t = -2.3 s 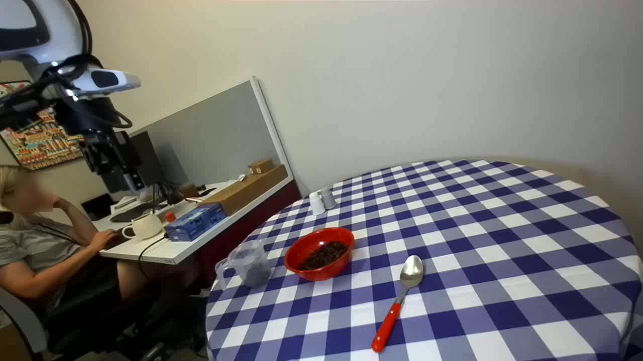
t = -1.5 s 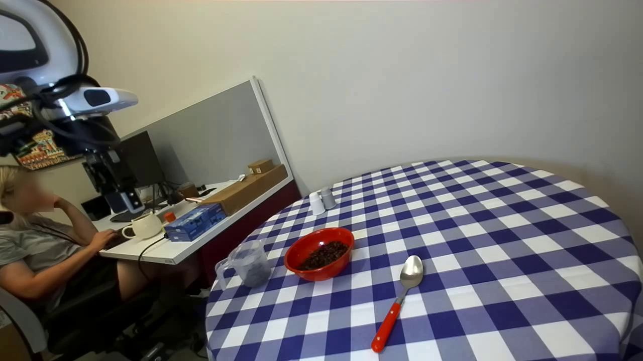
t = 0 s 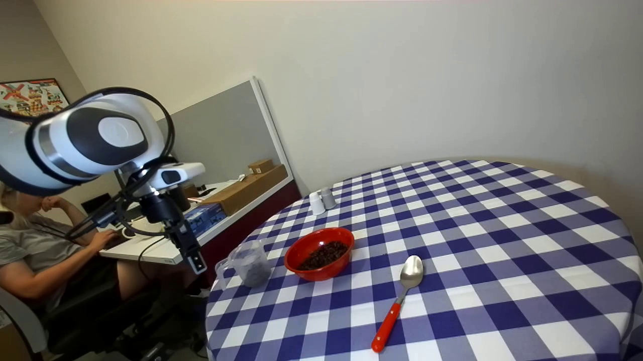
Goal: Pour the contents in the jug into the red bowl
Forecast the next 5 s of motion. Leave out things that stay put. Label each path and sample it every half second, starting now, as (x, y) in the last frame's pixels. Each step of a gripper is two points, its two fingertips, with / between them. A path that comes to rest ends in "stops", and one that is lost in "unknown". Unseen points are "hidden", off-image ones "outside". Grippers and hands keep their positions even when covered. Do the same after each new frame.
clear plastic measuring jug: (248, 265) (248, 264) (248, 264) (248, 264) (247, 258) (239, 245) (239, 230) (245, 216) (251, 203) (274, 189) (284, 183)
gripper: (202, 269)/(192, 261) (215, 270)/(208, 259) (219, 271)/(215, 261) (222, 273)/(220, 269) (223, 268)/(222, 265) (213, 252)/(210, 249) (213, 234)/(208, 234) (230, 212)/(221, 216) (242, 195)/(230, 200) (266, 175)/(252, 181) (275, 168)/(261, 175)

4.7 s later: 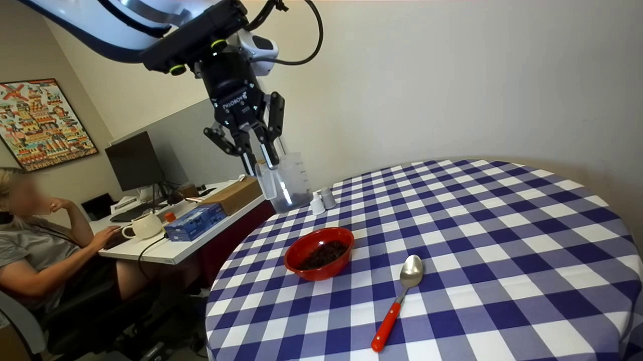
clear plastic measuring jug: (284, 183) (284, 184) (283, 203) (299, 204) (314, 205) (326, 203) (332, 195) (333, 187) (332, 176) (330, 165) (327, 157)
gripper: (275, 168)/(261, 175) (275, 169)/(261, 176) (273, 188)/(259, 194) (299, 200)/(286, 207) (319, 193)/(308, 201) (329, 173)/(323, 182) (334, 160)/(331, 167) (325, 161)/(325, 166) (318, 147)/(321, 151) (312, 141)/(316, 143) (305, 131)/(311, 132)

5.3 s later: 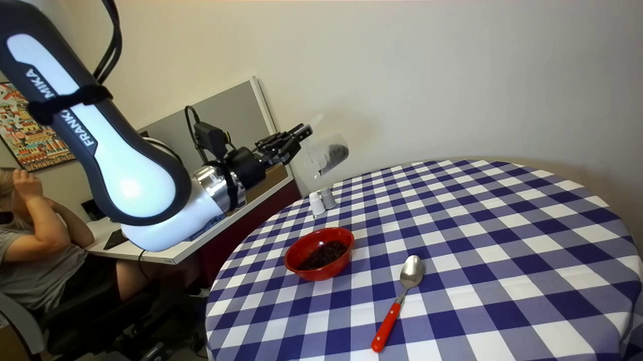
clear plastic measuring jug: (325, 151) (320, 151) (313, 155) (312, 157) (315, 157) (319, 156) (330, 154) (342, 169) (340, 182) (325, 183) (311, 185)
gripper: (302, 128)/(308, 130) (297, 127)/(303, 128) (287, 134)/(294, 134) (285, 136)/(291, 136) (289, 136)/(296, 136) (288, 134)/(295, 134) (301, 133)/(307, 134) (319, 144)/(325, 148) (321, 156)/(325, 164) (322, 160)/(321, 171) (310, 157)/(305, 168)

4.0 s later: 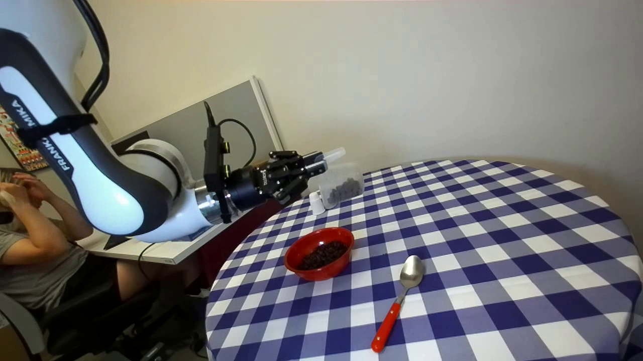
clear plastic measuring jug: (340, 182) (325, 183) (311, 185) (297, 191) (284, 204) (271, 218) (266, 229) (273, 237) (277, 244) stops
gripper: (321, 156)/(325, 164) (322, 160)/(321, 171) (310, 157)/(305, 168) (279, 175)/(271, 183) (245, 205)/(236, 209) (249, 216)/(241, 218) (255, 232)/(247, 234) (264, 240)/(256, 241) (270, 247)/(260, 249) (276, 237)/(251, 242) (294, 196)/(265, 203)

